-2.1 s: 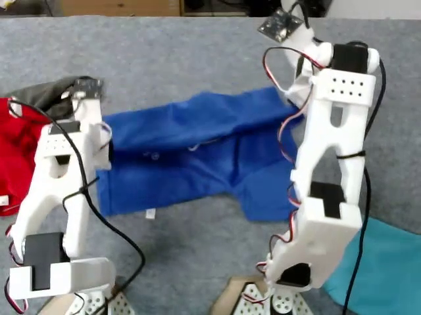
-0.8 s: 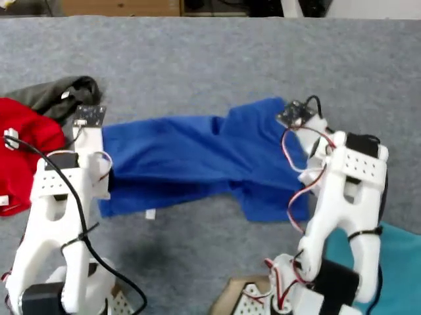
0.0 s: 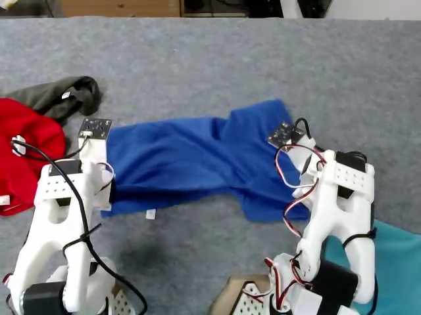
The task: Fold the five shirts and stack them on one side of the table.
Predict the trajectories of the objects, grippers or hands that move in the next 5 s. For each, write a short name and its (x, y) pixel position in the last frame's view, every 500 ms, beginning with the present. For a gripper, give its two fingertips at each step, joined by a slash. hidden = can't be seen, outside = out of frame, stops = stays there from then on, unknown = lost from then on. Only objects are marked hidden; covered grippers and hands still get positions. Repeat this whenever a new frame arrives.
left gripper: (113, 195)/(111, 199) (112, 181)/(106, 190) (110, 168)/(101, 181) (113, 159)/(105, 171) (118, 155)/(115, 161) (118, 157)/(115, 163) (118, 159)/(116, 164) (117, 162)/(114, 167) (109, 169)/(106, 175) (102, 177)/(97, 184) (119, 166)/(115, 172)
right gripper: (307, 194)/(310, 198) (308, 183)/(312, 188) (309, 171)/(314, 177) (292, 149)/(298, 154) (262, 120)/(270, 123) (270, 119)/(277, 121) (278, 117)/(283, 120) (285, 118)/(290, 120) (292, 125)/(297, 128) (298, 133)/(303, 136) (285, 164)/(291, 167)

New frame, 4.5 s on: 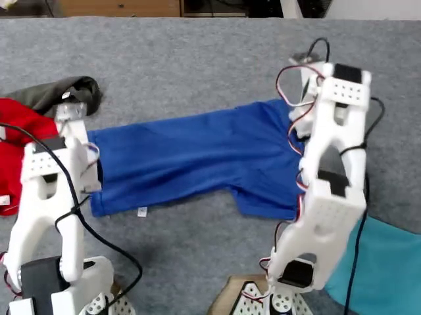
left gripper: (102, 177)/(97, 184) (119, 166)/(115, 172) (129, 160)/(125, 165) (129, 160)/(125, 166) (129, 161)/(125, 166) (129, 161)/(125, 166) (129, 161)/(125, 166) (132, 156)/(126, 163) (131, 160)/(126, 164) (122, 149)/(118, 153) (120, 137)/(113, 142)
right gripper: (298, 133)/(303, 136) (285, 164)/(291, 167) (274, 191)/(282, 193) (270, 200)/(279, 202) (272, 190)/(283, 193) (276, 207)/(282, 209) (282, 204)/(287, 206) (289, 151)/(295, 153) (283, 127)/(288, 128) (286, 119)/(292, 121) (291, 129)/(296, 131)

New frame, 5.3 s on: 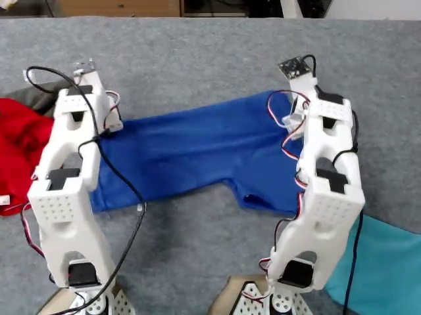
blue shirt: (206, 152) (206, 152) (206, 152) (206, 152) (206, 152) (205, 151) (204, 149) (199, 146) (191, 144) stops
left gripper: (118, 130)/(111, 135) (120, 126)/(108, 133) (121, 123)/(106, 132) (113, 140)/(101, 149) (102, 162)/(95, 171) stops
right gripper: (293, 135)/(299, 136) (296, 138)/(302, 140) (298, 140)/(305, 144) (287, 168)/(294, 164) (272, 201)/(280, 190) (274, 206)/(277, 200) (275, 189)/(277, 185) (278, 161)/(280, 157) (264, 122)/(266, 118) (264, 122)/(268, 111) (269, 131)/(274, 116)

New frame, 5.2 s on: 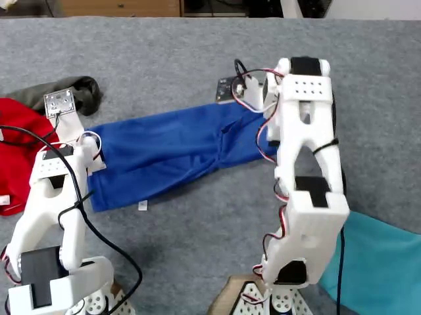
left gripper: (103, 161)/(96, 169) (103, 161)/(96, 169) (103, 161)/(96, 169) (107, 143)/(99, 151) (115, 128)/(109, 132) (96, 122)/(90, 126) (83, 133)/(77, 140) (85, 147)/(74, 155) (102, 160)/(88, 166) (105, 160)/(97, 165) (110, 158)/(105, 161)
right gripper: (274, 140)/(280, 126) (232, 136)/(237, 132) (216, 133)/(222, 130) (252, 114)/(257, 112) (274, 115)/(279, 114) (276, 115)/(281, 114) (290, 107)/(295, 107) (300, 103)/(306, 103) (304, 104)/(309, 104) (304, 104)/(309, 104) (310, 104)/(315, 104)

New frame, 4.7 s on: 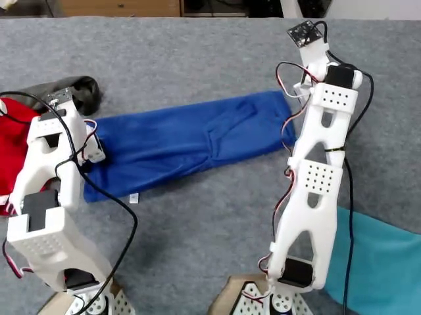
blue shirt: (182, 140) (191, 140) (215, 135) (233, 127) (240, 121) (243, 124) (245, 130) (249, 131) stops
left gripper: (104, 159)/(99, 163) (114, 157)/(109, 160) (167, 132)/(162, 135) (226, 124)/(221, 127) (262, 125)/(257, 127) (279, 125)/(269, 129) (281, 123)/(265, 129) (252, 121)/(242, 124) (255, 130)/(248, 133) (267, 142)/(260, 144) (275, 149)/(269, 151)
right gripper: (304, 104)/(309, 104) (314, 103)/(319, 103) (360, 105)/(366, 106) (373, 110)/(379, 111) (377, 111)/(382, 112) (378, 112)/(383, 113) (378, 112)/(383, 113) (378, 112)/(383, 113) (379, 112)/(384, 113) (380, 112)/(385, 114) (384, 115)/(389, 116)

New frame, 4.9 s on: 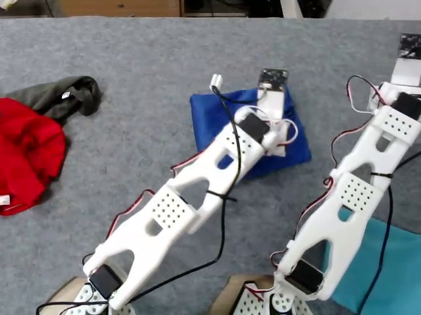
left gripper: (276, 152)/(270, 154) (271, 140)/(265, 142) (253, 125)/(247, 127) (258, 134)/(252, 136) (276, 143)/(270, 145) (298, 156)/(292, 158) (297, 154)/(290, 156) (247, 118)/(241, 121) (214, 106)/(207, 109) (212, 103)/(201, 108) (209, 111)/(204, 114)
right gripper: (380, 113)/(385, 114) (398, 121)/(403, 123) (405, 125)/(410, 127) (405, 125)/(410, 127) (405, 125)/(410, 127) (405, 125)/(410, 127) (405, 125)/(410, 127) (405, 125)/(410, 127) (404, 124)/(409, 126) (403, 123)/(408, 125) (395, 119)/(400, 120)

